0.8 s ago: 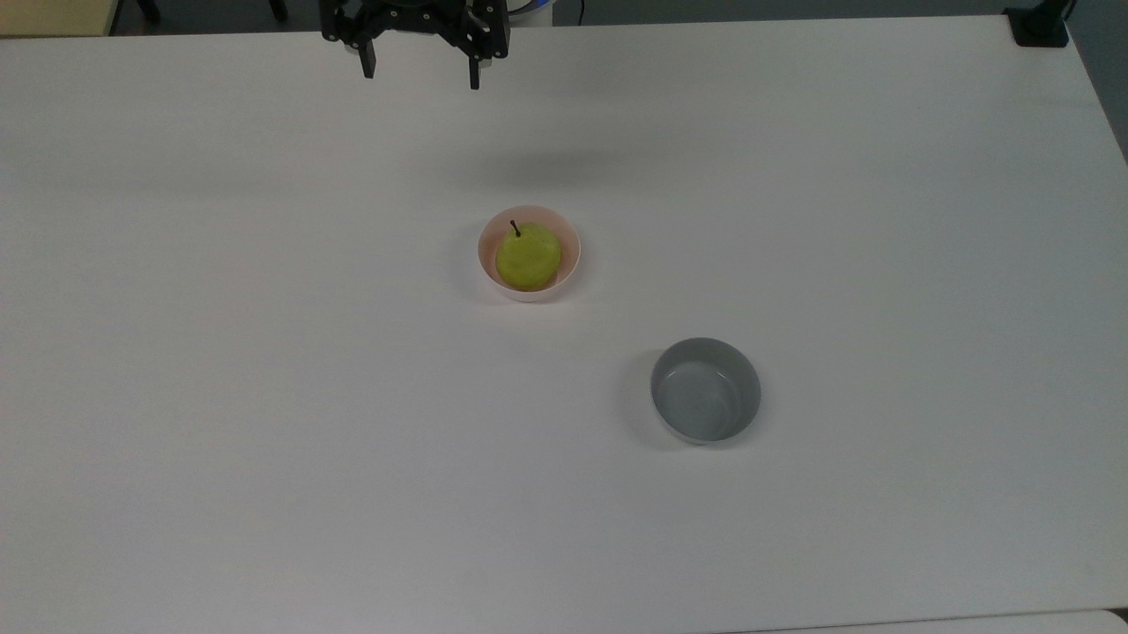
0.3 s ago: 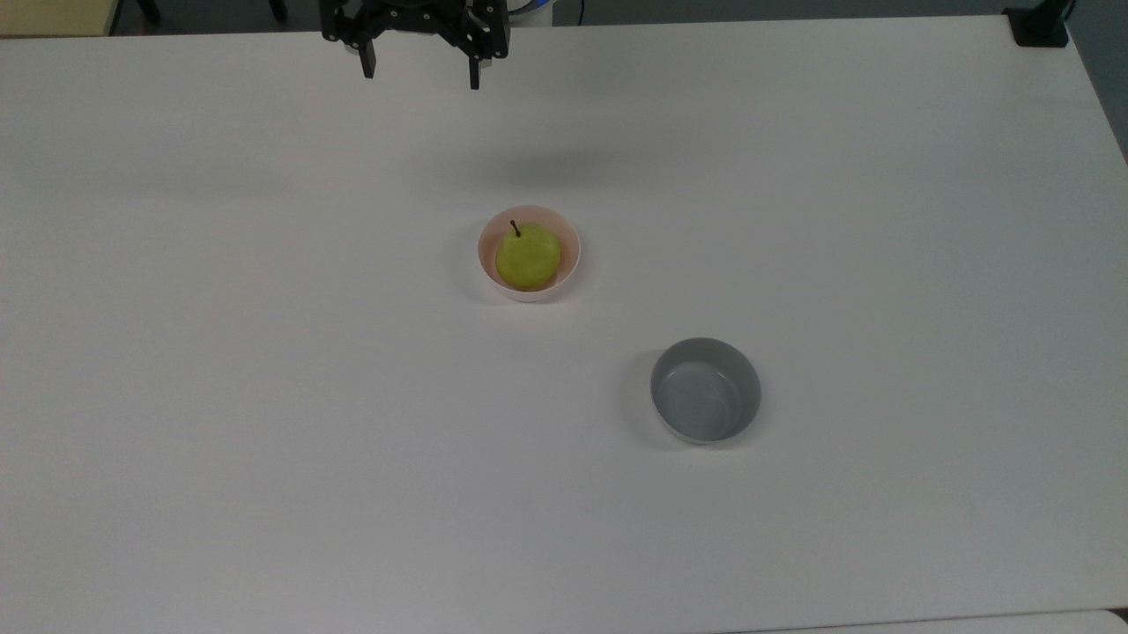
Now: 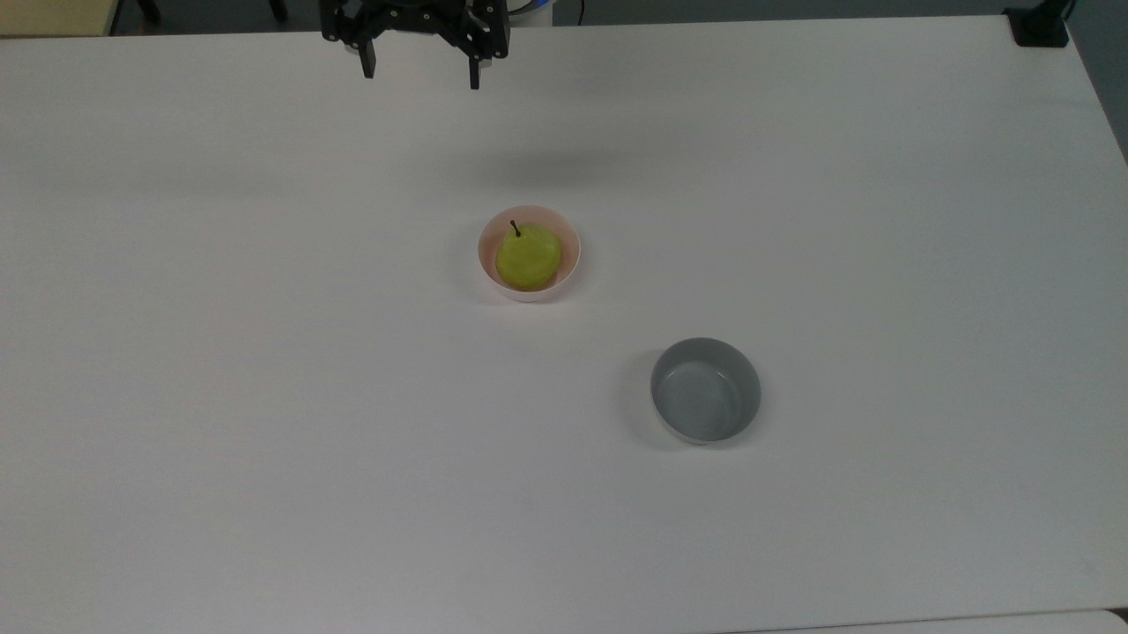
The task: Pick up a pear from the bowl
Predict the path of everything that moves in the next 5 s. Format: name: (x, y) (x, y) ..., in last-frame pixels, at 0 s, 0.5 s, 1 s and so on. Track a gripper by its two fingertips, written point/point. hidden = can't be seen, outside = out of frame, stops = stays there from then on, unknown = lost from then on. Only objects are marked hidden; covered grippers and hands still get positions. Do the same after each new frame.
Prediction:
green pear: (527, 257) (527, 257) (527, 257) (527, 257) (527, 257) (526, 257) (524, 257) (529, 242) (530, 198) (435, 181) (361, 229)
gripper: (375, 71)/(470, 81) (376, 73)/(470, 82) (388, 88)/(481, 90) (456, 178)/(539, 168) (480, 238)/(555, 225) (489, 258)/(560, 245) (495, 260)/(552, 250) (506, 250)/(564, 238) (498, 200)/(561, 188) (412, 175)/(480, 169) (311, 220)/(379, 219)

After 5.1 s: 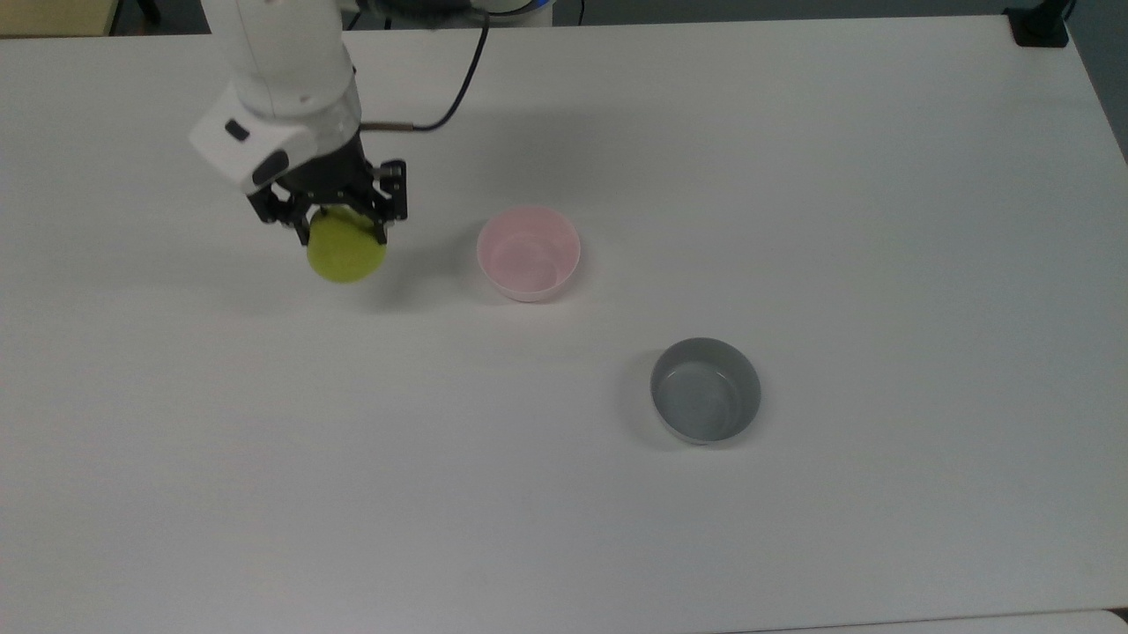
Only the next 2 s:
green pear: (346, 245) (353, 307) stops
gripper: (311, 243)/(378, 242) (322, 304)/(383, 303) (317, 304)/(386, 303) (316, 237)/(404, 235) (401, 118)/(495, 124)

